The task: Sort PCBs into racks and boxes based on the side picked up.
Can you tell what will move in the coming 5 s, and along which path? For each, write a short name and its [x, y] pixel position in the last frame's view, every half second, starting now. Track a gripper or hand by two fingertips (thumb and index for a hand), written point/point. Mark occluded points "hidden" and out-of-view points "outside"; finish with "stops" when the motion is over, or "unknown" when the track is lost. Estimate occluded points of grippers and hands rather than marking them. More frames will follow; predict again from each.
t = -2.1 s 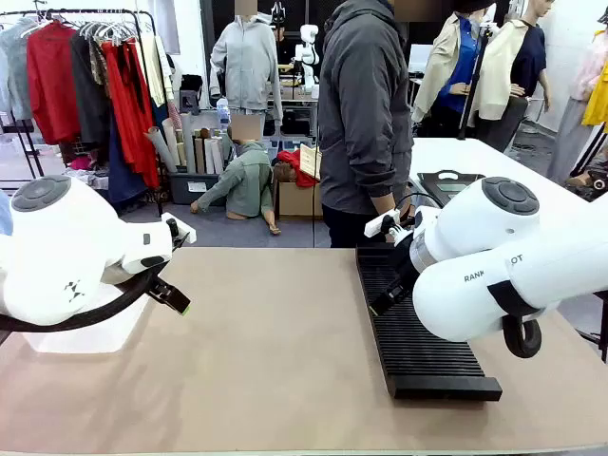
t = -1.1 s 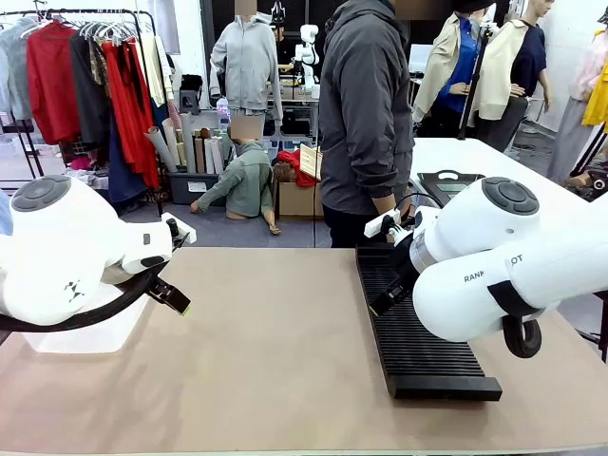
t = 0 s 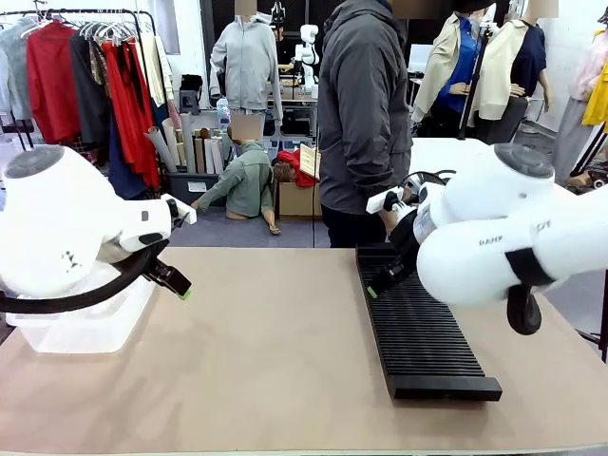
black serving tray: [459, 194] [452, 185] [445, 177] [407, 181] [342, 195] [283, 210] [268, 215] [264, 218] [270, 221] [268, 219] [264, 220]
green circuit board: hidden hidden hidden [394, 184] [314, 197] [260, 208] [249, 207] [250, 204] [257, 200] [263, 196] [258, 213]
green circuit board: hidden hidden hidden [411, 176] [355, 192] [308, 209] [297, 214] [295, 217] [298, 217] [295, 216] [292, 217]
hand on the left: [399, 228]/[392, 237] [423, 208]/[418, 217] [447, 188]/[445, 197] [383, 187]/[378, 196] [277, 193]/[274, 202] [244, 191]/[224, 202] [245, 195]/[224, 201] [254, 200]/[237, 199] [253, 193]/[239, 198] [259, 185]/[245, 190] [258, 200]/[243, 204]
hand on the right: outside outside [429, 152]/[424, 159] [434, 165]/[422, 168] [384, 185]/[398, 188] [345, 199]/[347, 211] [336, 204]/[335, 219] [335, 207]/[333, 222] [335, 207]/[337, 221] [322, 209]/[334, 218] [316, 211]/[331, 219]
robot's left gripper: [188, 296]/[156, 278] [178, 256]/[147, 249] [165, 201]/[152, 220] [109, 174]/[107, 206] [61, 172]/[68, 205] [59, 180]/[66, 212] stops
robot's right gripper: [404, 272]/[372, 291] [418, 250]/[384, 258] [424, 215]/[404, 192] [468, 219]/[469, 183] [484, 226]/[497, 189] stops

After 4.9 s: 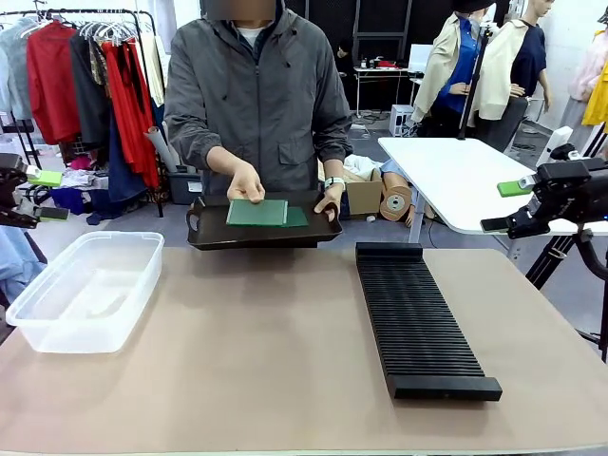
black serving tray: [264, 220] [264, 221] [264, 221] [267, 221] [270, 220] [274, 219] [278, 223] stops
green circuit board: [257, 213] [258, 214] [258, 216] [260, 220] [263, 224] [268, 228] [275, 232] [279, 235] [283, 236] stops
green circuit board: [292, 217] [292, 218] [292, 219] [294, 218] [296, 217] [300, 217] [305, 222] stops
hand on the left: [258, 199]/[243, 203] [258, 201]/[243, 205] [258, 203]/[243, 206] [260, 207]/[245, 209] [263, 211]/[248, 213] [267, 215]/[252, 217] [273, 219]/[259, 221] [278, 222]/[263, 224] [281, 224]/[266, 225] stops
hand on the right: [316, 211]/[331, 219] [315, 212]/[331, 220] [314, 213]/[332, 222] [316, 212]/[333, 222] [318, 210]/[336, 219] [322, 210]/[339, 219] [330, 215]/[345, 224] stops
robot's right gripper: [483, 226]/[498, 190] [480, 229]/[495, 194] [447, 240]/[455, 206] [420, 235]/[425, 203] [401, 236]/[405, 206] [371, 242]/[374, 212] [346, 245]/[348, 217] [323, 249]/[325, 220] [304, 250]/[306, 221] [298, 247]/[300, 219] [293, 243]/[294, 223]

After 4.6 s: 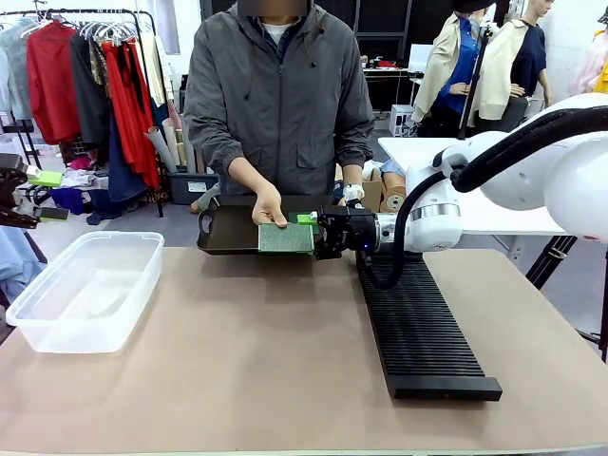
black serving tray: [275, 224] [276, 224] [277, 224] [279, 224] [281, 225] [282, 224] [279, 221] [269, 217] [264, 218] stops
green circuit board: [303, 222] [304, 223] [306, 223] [307, 223] [309, 223] [310, 223] [308, 222] [297, 218] [292, 219] stops
hand on the left: [284, 225]/[269, 227] [283, 226]/[269, 228] [283, 227]/[268, 229] [283, 228]/[268, 230] [283, 229]/[268, 230] [268, 223]/[259, 227] [225, 211]/[222, 218] [204, 216]/[196, 218] [197, 217]/[188, 220] stops
hand on the right: [333, 214]/[347, 224] [334, 214]/[348, 224] [335, 214]/[349, 224] [336, 215]/[350, 224] [336, 216]/[352, 225] [337, 217]/[352, 224] [334, 216]/[349, 223] [321, 213]/[338, 221] [317, 214]/[334, 222] stops
robot's right gripper: [297, 247]/[299, 219] [293, 242]/[293, 225] [291, 236]/[291, 233] [291, 242]/[291, 241] stops

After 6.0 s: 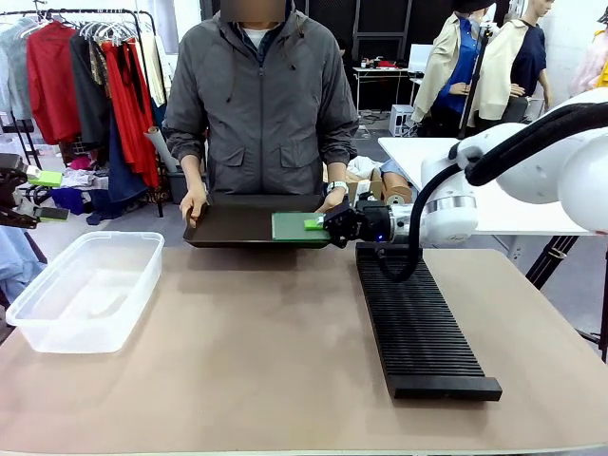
green circuit board: [300, 226] [341, 206] [371, 211] [380, 238] [390, 248] [400, 258] [404, 264] [405, 267] stops
robot's right gripper: [306, 226]/[306, 225] [347, 205]/[347, 205] [377, 211]/[377, 211] [385, 239]/[385, 239] [407, 241]/[407, 242] [412, 257]/[413, 257] [411, 265]/[411, 266] [411, 270]/[411, 270] stops

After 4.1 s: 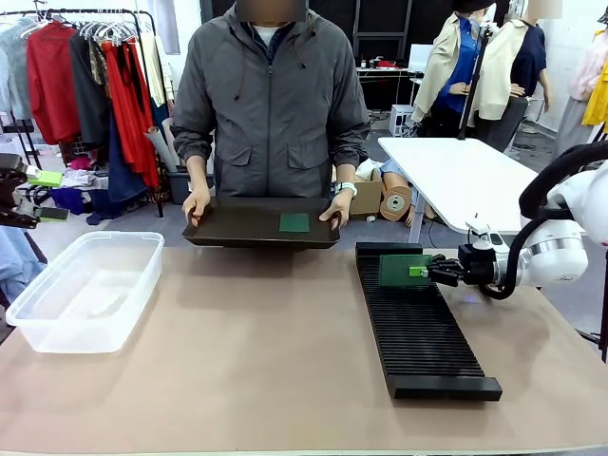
hand on the right: [321, 219]/[334, 228] [321, 219]/[334, 228] [321, 219]/[334, 228] [321, 219]/[333, 228] [320, 219]/[333, 228] [317, 218]/[331, 228] [304, 218]/[323, 227] [291, 218]/[315, 225] [292, 215]/[313, 221] [297, 212]/[313, 216] [295, 208]/[311, 211]
robot's right gripper: [412, 270]/[412, 271] [412, 270]/[412, 271] [412, 270]/[412, 271] [411, 270]/[412, 270] [410, 271]/[410, 271] [411, 272]/[411, 273] [414, 271]/[414, 272] [413, 261]/[418, 269] [416, 256]/[426, 269] stops

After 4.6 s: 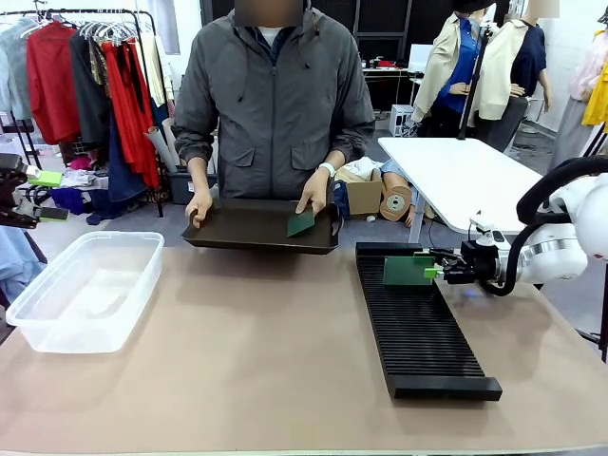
green circuit board: [301, 222] [299, 219] [297, 216] [295, 213] [283, 208] [271, 204] [266, 207] [263, 206] stops
hand on the right: [297, 212]/[313, 215] [294, 207]/[310, 211] [291, 203]/[307, 207] [288, 199]/[304, 202] [278, 193]/[293, 198] [269, 188]/[284, 195] [264, 189]/[280, 195] [261, 186]/[277, 193] stops
robot's left gripper: [59, 182]/[66, 214] [59, 182]/[66, 214] [59, 182]/[66, 214] [59, 182]/[66, 214] [59, 182]/[66, 214] [60, 182]/[66, 214] [60, 182]/[66, 214] [60, 182]/[66, 214] [60, 182]/[66, 214] [82, 175]/[94, 208] [120, 182]/[129, 213]
robot's right gripper: [417, 258]/[427, 272] [417, 258]/[427, 272] [417, 258]/[427, 272] [415, 228]/[426, 239] [414, 207]/[429, 200] [421, 225]/[432, 191] [428, 232]/[440, 188] stops

